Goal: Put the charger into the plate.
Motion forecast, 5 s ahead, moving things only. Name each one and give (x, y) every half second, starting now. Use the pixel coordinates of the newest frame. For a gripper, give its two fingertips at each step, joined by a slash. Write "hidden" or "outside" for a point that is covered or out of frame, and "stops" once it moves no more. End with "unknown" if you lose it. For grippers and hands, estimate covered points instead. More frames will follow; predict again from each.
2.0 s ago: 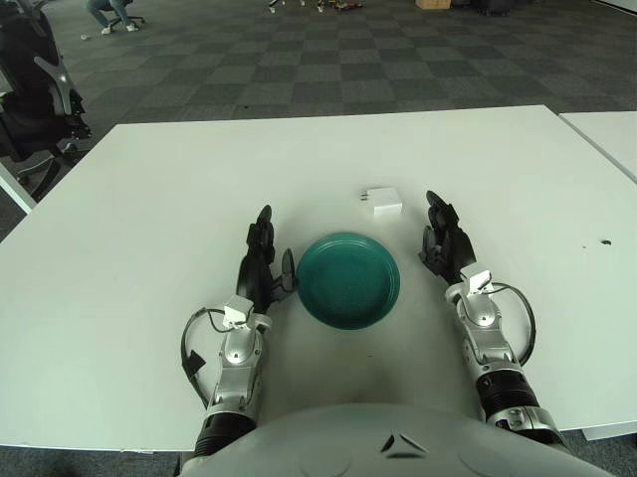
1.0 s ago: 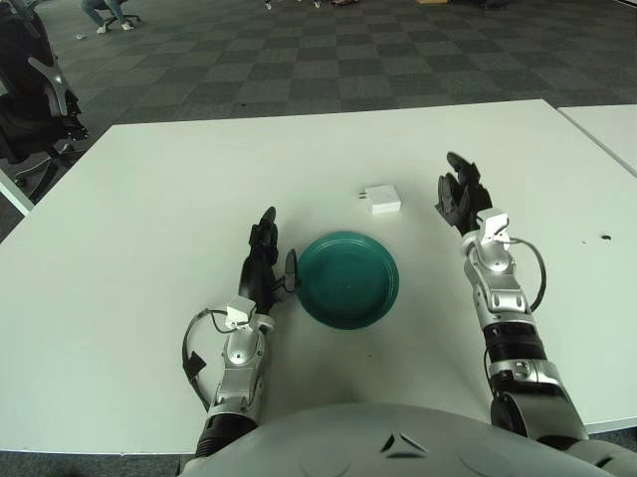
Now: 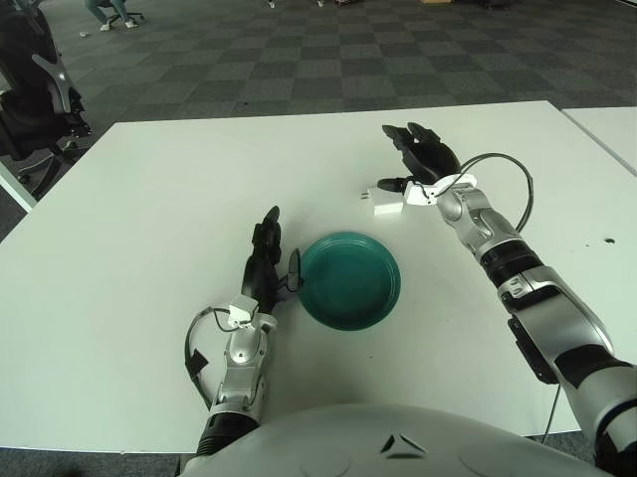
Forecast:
white charger: (383, 201) (383, 201) (383, 201) (383, 201) (383, 201) (388, 204) (401, 206) (412, 205) (410, 196) (401, 175) (392, 153)
left gripper: (297, 249)/(277, 208) (297, 242)/(281, 205) (296, 233)/(285, 198) (296, 232)/(286, 197) (296, 231)/(286, 197) (296, 230)/(286, 197) (294, 229)/(282, 196) stops
right gripper: (378, 184)/(383, 127) (378, 209)/(377, 160) (377, 225)/(374, 179) (378, 224)/(377, 182) (379, 223)/(380, 184) (389, 223)/(384, 185) (404, 222)/(395, 185) (414, 221)/(406, 185) (413, 212)/(408, 176) (404, 192)/(404, 152) (396, 172)/(400, 129)

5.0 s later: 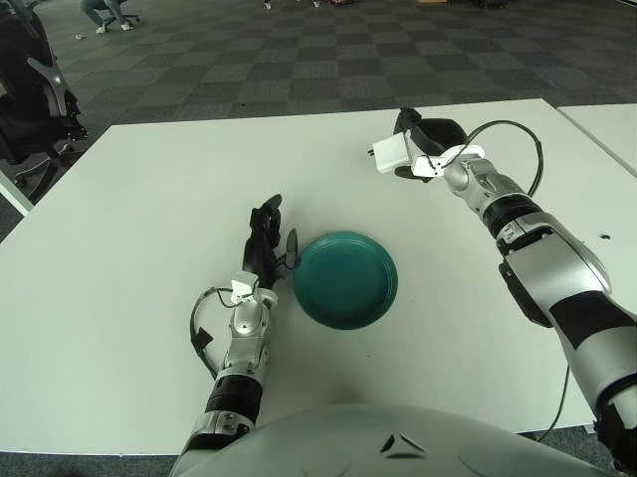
white charger: (392, 153) (362, 182) (355, 217) (356, 237) (358, 257) (357, 264) (352, 262) (357, 261) stops
left gripper: (294, 230)/(280, 196) (296, 231)/(282, 196) (296, 231)/(282, 197) (296, 231)/(281, 196) (295, 231)/(280, 196) (288, 229)/(271, 195) (278, 227)/(258, 193) (277, 228)/(257, 193) (277, 229)/(258, 193) (280, 230)/(263, 192) (282, 231)/(267, 191)
right gripper: (396, 172)/(400, 129) (372, 201)/(363, 158) (373, 233)/(348, 191) (376, 249)/(343, 214) (379, 269)/(340, 235) (379, 277)/(333, 240) (376, 278)/(323, 235) (370, 274)/(315, 226) (366, 264)/(315, 209) (369, 237)/(334, 168) (392, 214)/(376, 149)

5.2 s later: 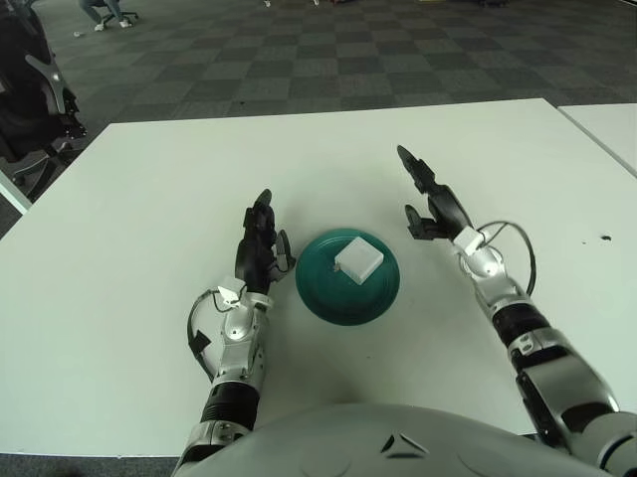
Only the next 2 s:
left gripper: (283, 231)/(268, 191) (281, 233)/(266, 190) (283, 243)/(268, 199) (283, 261)/(267, 216) (282, 267)/(266, 222)
right gripper: (407, 207)/(398, 147) (430, 222)/(427, 172) (429, 227)/(425, 187) (423, 226)/(422, 193) (420, 216)/(422, 184)

